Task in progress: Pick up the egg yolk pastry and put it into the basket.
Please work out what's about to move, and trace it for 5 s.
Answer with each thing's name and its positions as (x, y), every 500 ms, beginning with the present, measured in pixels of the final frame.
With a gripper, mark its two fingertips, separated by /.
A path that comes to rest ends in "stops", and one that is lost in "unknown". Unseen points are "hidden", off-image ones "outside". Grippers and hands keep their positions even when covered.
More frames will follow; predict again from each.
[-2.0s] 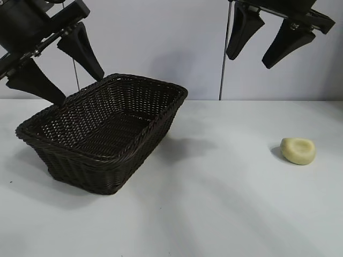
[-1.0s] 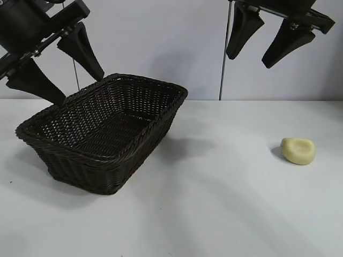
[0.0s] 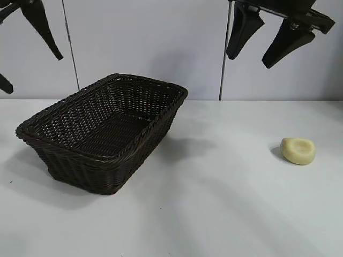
dark wicker basket: (103, 134) (103, 134) (103, 134) (103, 134) (103, 134) (105, 134) (123, 137) (131, 124) (138, 114) (145, 123) (145, 122)
left gripper: (11, 92)/(61, 59) (11, 138)/(60, 98) (20, 156)/(62, 114) (33, 174)/(72, 135) (41, 183)/(77, 146) (52, 184)/(83, 151) (61, 169)/(71, 158) (59, 149)/(67, 143) (58, 131)/(66, 129) (68, 128)/(77, 124) (73, 123)/(81, 120)

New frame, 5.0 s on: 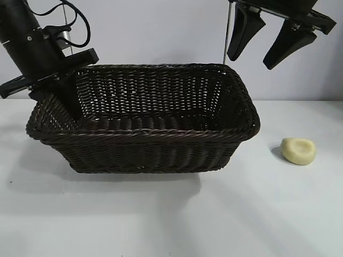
dark wicker basket: (145, 119) (153, 146) (152, 154) stops
left gripper: (72, 121)/(80, 118) (82, 143)/(90, 140) (83, 151)/(92, 148) (63, 148)/(101, 144) (53, 119)/(94, 109) (56, 80)/(99, 60) (78, 92)/(118, 63) stops
right gripper: (232, 60)/(268, 69) (232, 60)/(268, 69) (232, 60)/(268, 69) (232, 60)/(268, 69) (232, 60)/(268, 69) (231, 60)/(268, 69) (231, 60)/(268, 69) (234, 60)/(271, 70) (237, 60)/(274, 70) (276, 63)/(311, 73) (306, 79)/(337, 88)

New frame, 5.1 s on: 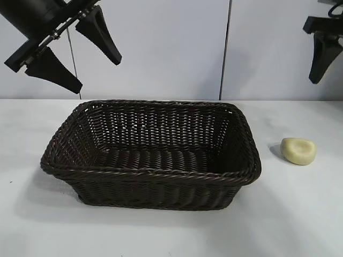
pale yellow egg yolk pastry: (298, 151) (298, 151) (297, 151) (300, 140) (303, 100) (288, 75) (239, 78) (200, 92) (192, 122) (191, 158) (191, 160)
right gripper: (314, 83)/(342, 92) (296, 130)/(332, 136) (285, 146)/(317, 153) (297, 138)/(312, 136) (299, 99)/(315, 96) (283, 73)/(300, 70) (234, 76)/(251, 72) (196, 91)/(212, 85) (183, 104)/(205, 102) (178, 96)/(217, 104) (212, 74)/(255, 87)

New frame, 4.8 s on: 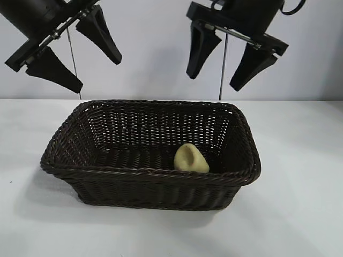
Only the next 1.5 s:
right gripper: (191, 78)/(235, 90) (227, 70)/(269, 84) (236, 68)/(278, 83) (238, 67)/(280, 82)

